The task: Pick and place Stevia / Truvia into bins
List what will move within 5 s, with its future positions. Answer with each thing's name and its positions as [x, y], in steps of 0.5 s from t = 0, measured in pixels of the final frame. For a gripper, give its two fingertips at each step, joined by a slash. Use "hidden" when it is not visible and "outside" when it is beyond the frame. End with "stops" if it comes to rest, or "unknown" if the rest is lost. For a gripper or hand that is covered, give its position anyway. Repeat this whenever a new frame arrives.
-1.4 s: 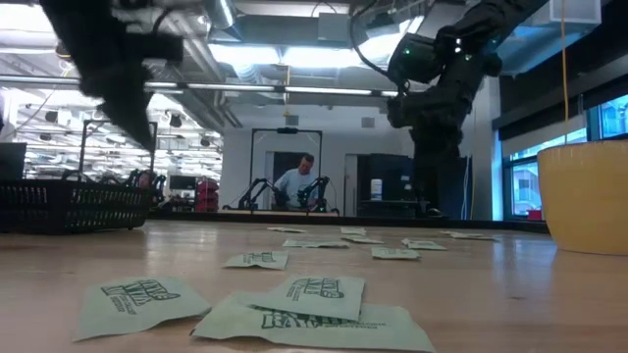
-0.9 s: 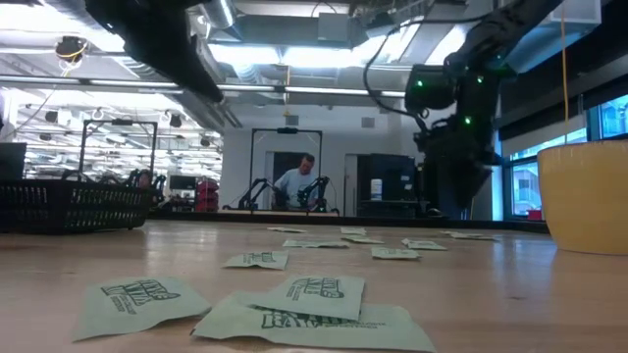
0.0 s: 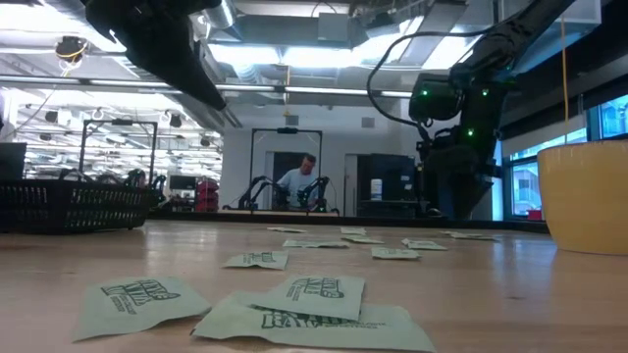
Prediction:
green sweetener packet: [454, 233] [454, 233] [454, 233] [454, 233] [454, 233] [454, 233] [454, 232] [434, 221] [382, 137] [352, 33] [357, 29]
robot's left gripper: [223, 106]/[221, 105] [223, 106]/[221, 105] [223, 106]/[221, 105] [222, 106]/[221, 105] [222, 106]/[221, 105] [222, 106]/[221, 105] [222, 106]/[221, 105] [223, 106]/[222, 104] [243, 102]/[241, 100] [317, 65]/[313, 59] [340, 41]/[337, 32]
robot's right gripper: [456, 220]/[457, 220] [457, 221]/[462, 221] [465, 227]/[467, 226] [472, 240]/[475, 239] [473, 241]/[475, 240] [472, 242]/[475, 242] [472, 242]/[475, 241] [463, 236]/[464, 236] [370, 126]/[370, 126] [371, 28]/[371, 28] [372, 26]/[372, 26]

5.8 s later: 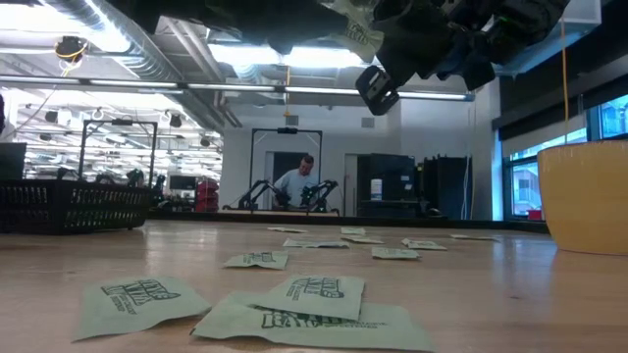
green sweetener packet: [355, 28] [304, 103] [198, 134] [126, 159] [112, 183] hidden hidden hidden hidden hidden hidden
green sweetener packet: [474, 237] [474, 237] [474, 237] [474, 237] [474, 237] [474, 237] [474, 237] [474, 237] [474, 237] [474, 237] [444, 181]
robot's left gripper: [342, 26]/[342, 25] [308, 87]/[308, 87] [194, 122]/[194, 122] [128, 149]/[128, 149] [105, 180]/[105, 180] [95, 183]/[94, 189] [146, 171]/[145, 175] [260, 126]/[253, 122] [279, 124]/[274, 121] [285, 130]/[283, 128] [285, 130]/[283, 128]
robot's right gripper: [368, 29]/[364, 34] [382, 119]/[376, 135] [392, 182]/[392, 190] [392, 182]/[391, 190] [392, 182]/[392, 190] [392, 183]/[392, 190] [437, 207]/[436, 214] [459, 213]/[458, 212] [482, 219]/[481, 218] [490, 239]/[489, 237] [491, 244]/[491, 243]

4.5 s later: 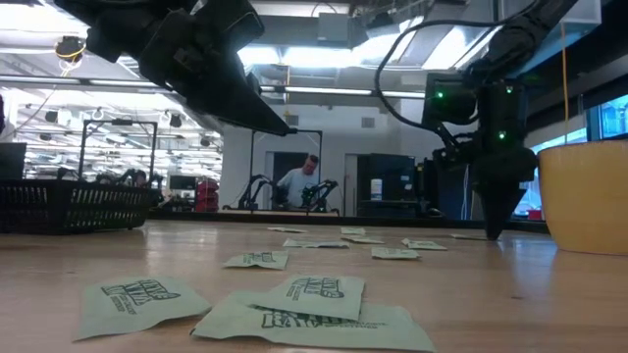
green sweetener packet: [474, 237] [444, 181] [414, 125] [384, 69] [395, 7] [391, 3] [391, 14] [391, 17] [391, 20] [360, 67] [220, 126]
robot's left gripper: [285, 130]/[283, 128] [285, 130]/[283, 128] [287, 131]/[285, 130] [302, 110]/[299, 109] [327, 46]/[320, 34] [378, 41]/[371, 26] [380, 13]/outside [378, 8]/outside [374, 5]/[373, 4] [351, 63]/[351, 62] [219, 124]/[219, 124]
robot's right gripper: [490, 239]/[489, 237] [491, 244]/[491, 243] [457, 221]/[457, 221] [389, 81]/[388, 81] [404, 6]/[403, 7] [396, 6]/[396, 7] [390, 28]/[390, 29] [390, 29]/[389, 30] [389, 27]/[388, 28] [405, 73]/[391, 94] [383, 127]/[375, 141]

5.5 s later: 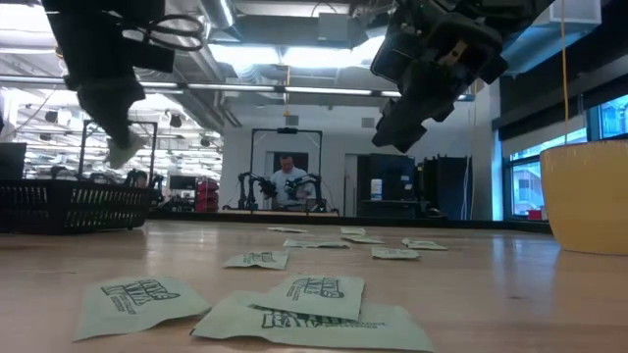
green sweetener packet: [126, 150] [115, 168] hidden hidden hidden hidden hidden hidden hidden hidden hidden
robot's left gripper: [125, 146]/[125, 147] [114, 163]/[114, 163] [102, 177]/[103, 182] [144, 149]/[147, 154] [146, 148]/[150, 152] [174, 147]/[178, 149] [212, 110]/[212, 106] [204, 45]/[198, 36] stops
robot's right gripper: [382, 128]/[374, 140] [379, 124]/[370, 137] [379, 124]/[370, 137] [380, 125]/[371, 138] [365, 150]/[361, 155] [364, 149]/[362, 155] [361, 145]/[359, 152] [358, 143]/[356, 150] [354, 166]/[353, 170] [355, 220]/[355, 217] [349, 221]/[351, 217]

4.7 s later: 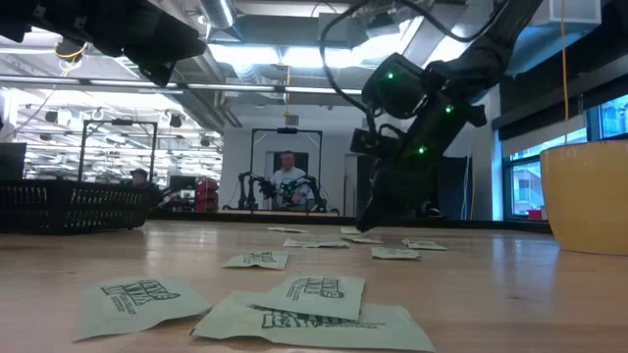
green sweetener packet: [353, 230] [353, 230] [348, 230] [343, 230] [277, 178] hidden hidden hidden hidden hidden [215, 94]
robot's left gripper: [204, 47]/[198, 38] [203, 50]/[197, 42] [202, 52]/[196, 44] [202, 52]/[196, 43] [203, 51]/[197, 42] [193, 74]/[184, 67] [204, 20]/[186, 11] outside outside outside [205, 92]/[205, 92]
robot's right gripper: [357, 229]/[358, 224] [349, 223]/[352, 220] [352, 242]/[354, 240] [344, 235]/[344, 234] [283, 166]/[283, 167] outside outside outside outside outside [266, 123]/[266, 130]

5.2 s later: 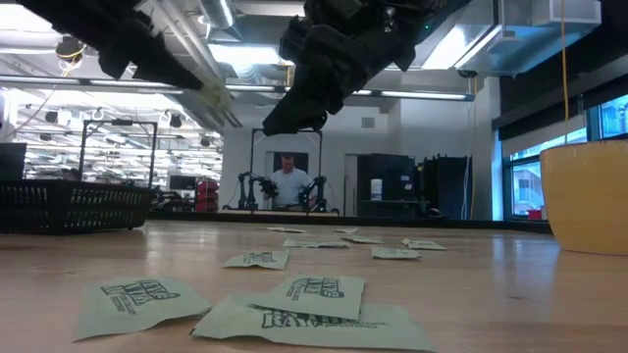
green sweetener packet: [215, 94] [152, 137] [85, 181] hidden hidden hidden hidden hidden hidden hidden hidden
robot's left gripper: [200, 86]/[200, 86] [144, 135]/[144, 135] [73, 179]/[73, 179] [66, 181]/[63, 187] [136, 135]/[136, 137] [177, 123]/[177, 122] [181, 127]/[182, 127] stops
robot's right gripper: [266, 124]/[266, 129] [269, 128]/[268, 133] [269, 127]/[268, 132] [268, 127]/[267, 132] [312, 173]/[312, 175] [329, 187]/[330, 187] [344, 228]/[345, 226] [347, 237]/[348, 236] [352, 239]/[353, 239] [352, 239]/[352, 239] [339, 227]/[339, 227]

